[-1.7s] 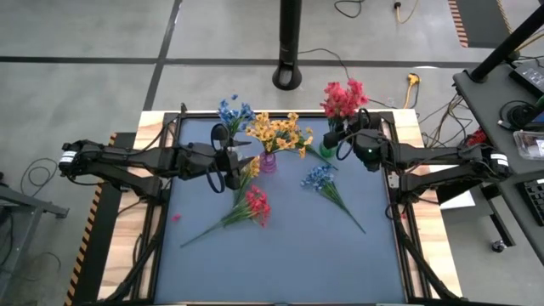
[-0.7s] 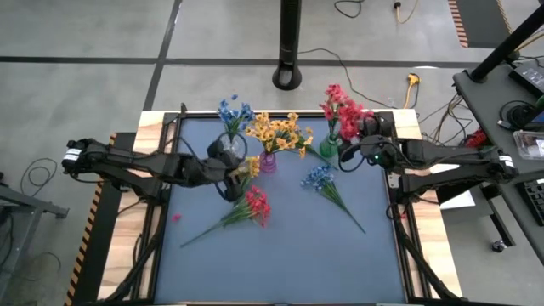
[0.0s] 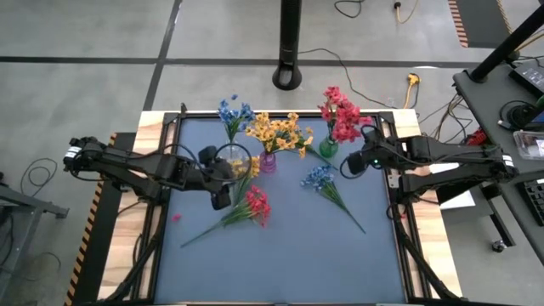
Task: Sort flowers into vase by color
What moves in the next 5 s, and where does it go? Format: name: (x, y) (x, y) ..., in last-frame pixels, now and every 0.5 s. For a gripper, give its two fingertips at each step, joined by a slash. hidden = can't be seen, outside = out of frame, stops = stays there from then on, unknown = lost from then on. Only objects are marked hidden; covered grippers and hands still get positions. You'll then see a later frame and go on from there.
blue flower bunch: (327, 190) (327, 190) (327, 190) (327, 190) (325, 190) (319, 191) (313, 193) (300, 196) (287, 202) (275, 207) (268, 209)
robot's left gripper: (232, 170)/(235, 182) (233, 172)/(237, 184) (237, 174)/(240, 186) (240, 175)/(243, 187) (245, 177)/(248, 189) (252, 188)/(253, 201) (265, 192)/(266, 206) (277, 193)/(278, 208) (278, 189)/(280, 212) (282, 194)/(282, 215) (282, 204)/(282, 205)
robot's right gripper: (350, 154)/(365, 147) (348, 185)/(362, 177) (334, 203)/(345, 192) (333, 206)/(344, 195) (336, 203)/(339, 199) (339, 201)/(339, 200) (321, 203)/(321, 203) (299, 205)/(299, 204) (290, 204)/(290, 204) (278, 208)/(278, 208) (276, 209)/(276, 206)

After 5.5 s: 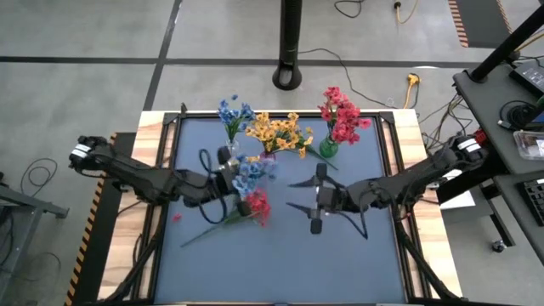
blue flower bunch: (251, 179) (219, 143) (223, 123) (225, 116) (227, 118) (228, 122) (227, 125) (227, 127) (225, 129) (222, 131) (217, 133)
robot's left gripper: (263, 169)/(264, 172) (228, 137)/(229, 140) (225, 121)/(227, 123) (226, 117)/(228, 118) (229, 119)/(231, 120) (228, 124)/(230, 126) (228, 128)/(230, 130) (228, 130)/(230, 132) (224, 131)/(233, 138) (214, 141)/(228, 153) (203, 148)/(216, 161)
robot's right gripper: (286, 201)/(288, 186) (294, 197)/(296, 180) stops

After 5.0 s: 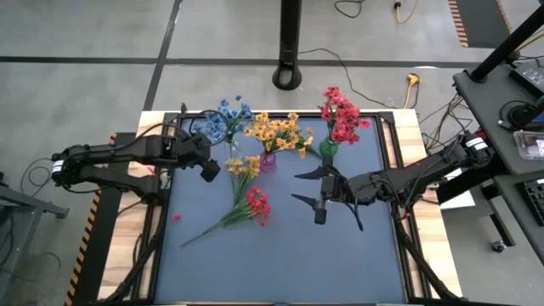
red flower bunch: (241, 213) (241, 213) (241, 213) (241, 213) (241, 213) (241, 213) (241, 215) (244, 222) (262, 226) (276, 219) (282, 211)
robot's left gripper: (203, 148)/(216, 161) (184, 157)/(198, 171) (198, 194)/(204, 212) (214, 217)/(217, 236) (218, 216)/(221, 235) (218, 216)/(221, 233) (217, 223)/(218, 231) (213, 225)/(213, 225) (233, 223)/(233, 223) (261, 215)/(261, 215) (271, 206)/(271, 206)
robot's right gripper: (292, 193)/(295, 177) (293, 193)/(295, 178) (293, 194)/(295, 178) (319, 196)/(323, 183) (337, 201)/(343, 190) (335, 203)/(341, 191) (334, 203)/(340, 191) (334, 203)/(340, 191) (327, 200)/(332, 187) (293, 213)/(293, 198) (273, 211)/(274, 196)

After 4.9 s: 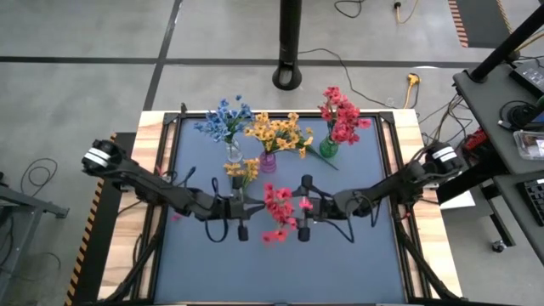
red flower bunch: (280, 212) (289, 210) (308, 187) (327, 164) (343, 141) (347, 120) (344, 116) (340, 114) (338, 114) (334, 117) (335, 117)
robot's left gripper: (270, 205)/(270, 205) (275, 202)/(275, 202) (274, 199)/(274, 199) (272, 192)/(275, 204) (269, 186)/(273, 201) (269, 186)/(273, 201) (269, 187)/(272, 201) (267, 185)/(271, 199) stops
robot's right gripper: (275, 213)/(277, 197) (271, 210)/(272, 200) (271, 204)/(271, 204) (284, 190)/(284, 190) (330, 143)/(331, 143) (336, 125)/(336, 125) (332, 121)/(332, 121) (329, 119)/(329, 119) (328, 119)/(328, 119) (324, 121)/(324, 121) (325, 124)/(325, 124)

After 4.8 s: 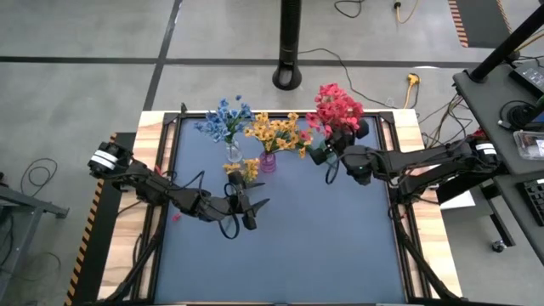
robot's right gripper: (324, 123)/(325, 123) (325, 124)/(325, 124) (324, 126)/(324, 125) (324, 126)/(324, 126) (324, 126)/(324, 126) (323, 128)/(323, 128) (323, 128)/(324, 127) (324, 127)/(332, 122) (323, 129)/(334, 123) (323, 135)/(336, 126) (327, 134)/(339, 124)

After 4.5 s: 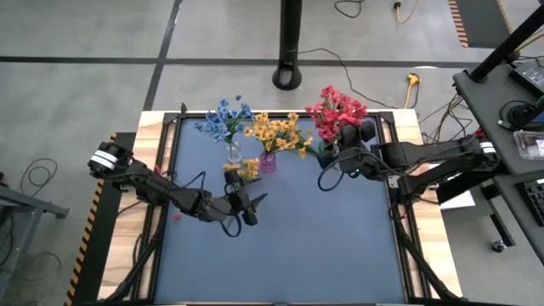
yellow flower bunch: (240, 184) (240, 184) (240, 184) (240, 184) (243, 186) (249, 194) (262, 208) (276, 217) (272, 209) (298, 207) (295, 205)
robot's left gripper: (261, 180)/(266, 193) (257, 187)/(261, 201) (233, 199)/(240, 210) (232, 199)/(239, 209) (233, 205)/(234, 207) (225, 207)/(225, 208) (236, 217)/(236, 217) (257, 218)/(257, 218) (261, 210)/(261, 210) (281, 210)/(281, 210) (278, 196)/(278, 202)
robot's right gripper: (323, 135)/(336, 126) (327, 134)/(339, 124) (326, 132)/(338, 121) (326, 134)/(337, 123) (325, 137)/(335, 126) (325, 143)/(335, 131) (328, 155)/(336, 141) (320, 188)/(326, 173) (287, 213)/(289, 195) (272, 213)/(273, 197) (273, 204)/(273, 203)

